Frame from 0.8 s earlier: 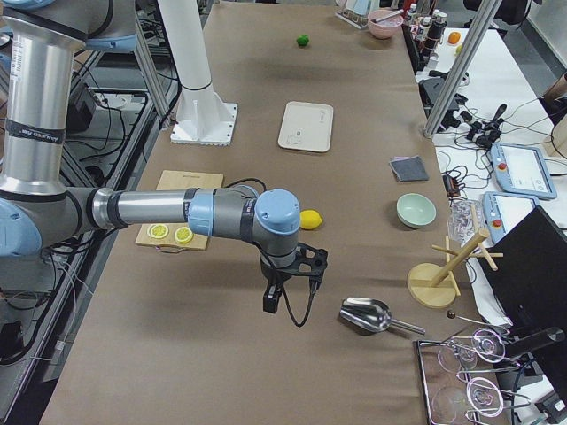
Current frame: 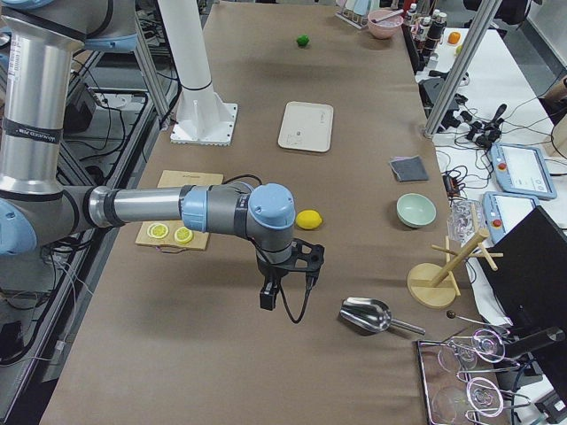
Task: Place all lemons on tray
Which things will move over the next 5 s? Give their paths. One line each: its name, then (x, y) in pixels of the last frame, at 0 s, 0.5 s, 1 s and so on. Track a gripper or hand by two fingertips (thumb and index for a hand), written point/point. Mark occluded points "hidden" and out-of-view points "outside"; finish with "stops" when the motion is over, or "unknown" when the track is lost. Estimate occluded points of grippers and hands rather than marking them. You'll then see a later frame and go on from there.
yellow lemon: (308, 220) (308, 220) (308, 220) (308, 220) (308, 220) (309, 218) (309, 216) (313, 207) (326, 182) (331, 163) (322, 152)
green lime: (302, 41) (302, 41) (302, 41) (302, 41) (302, 41) (301, 40) (300, 39) (302, 38) (310, 39) (315, 41) (314, 46)
robot's left gripper: outside/(316, 7) (308, 14)/(310, 20) (307, 25)/(310, 32) (305, 30)/(308, 37) (304, 37)/(306, 44) (303, 42)/(305, 47) (303, 44)/(304, 47) (300, 41)/(302, 43) (307, 40)/(309, 43) (319, 42)/(322, 46) (323, 44)/(326, 49)
robot's right gripper: (281, 274)/(272, 306) (286, 264)/(279, 295) (305, 238)/(304, 267) (320, 211)/(319, 236) (319, 208)/(318, 230) (315, 206)/(314, 227) (308, 212)/(307, 232) (310, 209)/(308, 224) (324, 190)/(321, 205) (333, 147)/(332, 160) (326, 125)/(326, 137)

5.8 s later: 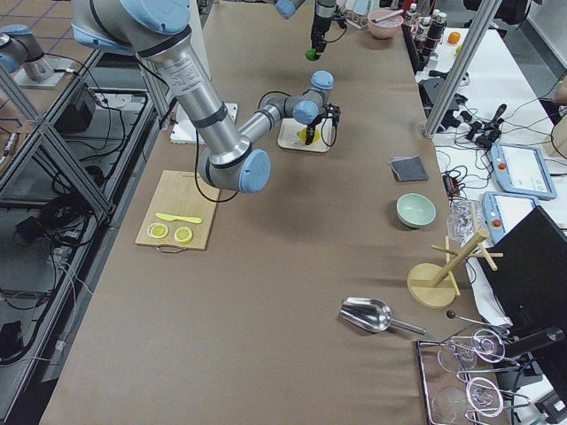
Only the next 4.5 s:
green lime: (313, 55) (314, 74) (315, 93) (314, 101) (313, 109) stops
hand on the left: outside outside outside outside outside outside (29, 415)/(13, 406) (28, 405)/(13, 397) (27, 388)/(12, 382) (26, 370)/(11, 367)
robot's left gripper: (313, 54)/(316, 60) (312, 76)/(316, 81) (314, 93)/(319, 98) (312, 106)/(316, 112) (312, 96)/(320, 106) (324, 59)/(330, 69) (323, 29)/(326, 39) (317, 14)/(319, 21) outside/(314, 4) outside
robot's right gripper: (309, 133)/(308, 144) (309, 126)/(307, 141) (334, 137)/(330, 154) (359, 181)/(357, 204) (354, 227)/(357, 252) (340, 252)/(340, 281) (327, 268)/(322, 299) (323, 272)/(316, 303) stops

